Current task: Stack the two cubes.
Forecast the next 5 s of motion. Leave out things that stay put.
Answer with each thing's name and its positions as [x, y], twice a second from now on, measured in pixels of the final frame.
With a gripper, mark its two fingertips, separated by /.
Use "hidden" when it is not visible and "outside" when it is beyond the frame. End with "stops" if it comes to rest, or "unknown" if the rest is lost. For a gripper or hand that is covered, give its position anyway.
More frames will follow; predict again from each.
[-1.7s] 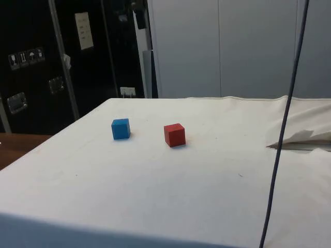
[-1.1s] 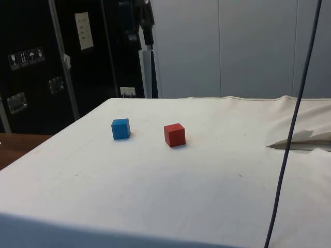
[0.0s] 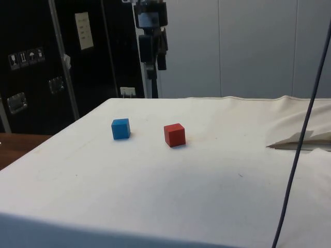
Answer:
robot gripper: [152, 79]/[162, 69] [156, 85]/[165, 75] [161, 90]/[168, 81] [163, 98]/[170, 88] [163, 107]/[168, 96] [166, 113]/[169, 101] [170, 118]/[170, 106] [174, 122]/[171, 109] [177, 125]/[171, 112] [178, 130]/[171, 118] [179, 136]/[171, 123]

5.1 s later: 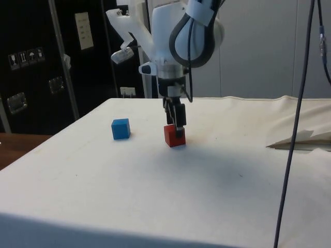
red cube: [175, 135] [175, 135] [174, 134] [168, 125] [162, 116] [154, 107] [146, 100] [137, 92] [129, 89] [123, 86] [120, 87]
robot gripper: [179, 137]/[171, 123] [179, 140]/[171, 127] [178, 141]/[172, 131] [172, 131]/[167, 122] [166, 121]/[161, 112] [157, 113]/[153, 105] [148, 105]/[145, 97] [139, 97]/[136, 90] [131, 94]/[129, 87] [124, 91]/[123, 84] [121, 92]/[120, 85]

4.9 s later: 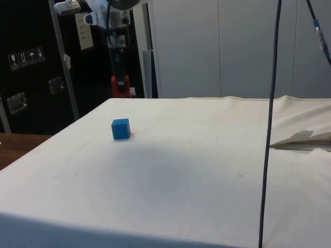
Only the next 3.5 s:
red cube: [121, 86] [116, 90] [114, 95] [115, 102] [117, 108] [118, 111] stops
robot gripper: [122, 91]/[121, 84] [117, 95]/[117, 88] [115, 101]/[115, 93] [116, 108]/[116, 100] [117, 113]/[118, 105] [118, 117]/[119, 109] stops

